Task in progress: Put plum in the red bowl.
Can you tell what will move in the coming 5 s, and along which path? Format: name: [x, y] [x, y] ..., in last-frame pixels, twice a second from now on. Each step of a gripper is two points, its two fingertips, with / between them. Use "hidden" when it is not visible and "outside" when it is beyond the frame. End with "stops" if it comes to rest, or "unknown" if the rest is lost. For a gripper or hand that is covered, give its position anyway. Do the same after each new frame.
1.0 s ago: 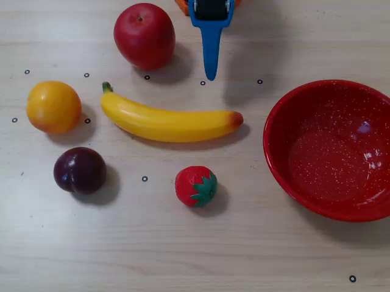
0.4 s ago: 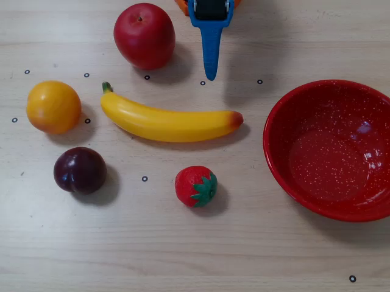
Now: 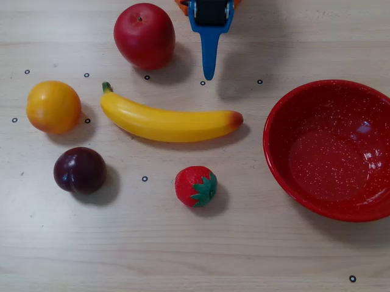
blue robot gripper: [208, 78]/[208, 64] [200, 53]/[201, 46] [148, 58]/[152, 49] [97, 129]/[105, 98] [58, 189]/[68, 138] [66, 204]/[74, 142] [74, 219]/[79, 145] [77, 228]/[83, 147] [76, 225]/[83, 146] [74, 224]/[83, 146] [75, 218]/[82, 145]

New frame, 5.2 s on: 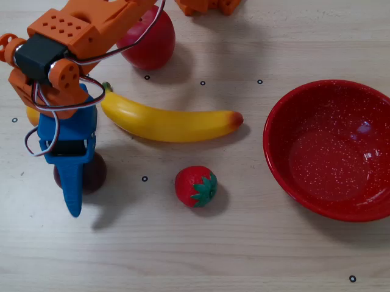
dark purple plum: [80, 170] [81, 168] [79, 129] [200, 90] [304, 92] [333, 152] [338, 171] [337, 179] [332, 183] [316, 175] [328, 182]
blue robot gripper: [76, 215]/[81, 145] [80, 203]/[81, 144] [73, 167]/[80, 107] [209, 124]/[191, 74] [332, 115]/[285, 76] [379, 159]/[309, 127] [332, 142]/[280, 117] [261, 111]/[238, 93] [204, 85]/[205, 72] [206, 82]/[207, 68] [207, 79]/[207, 66]

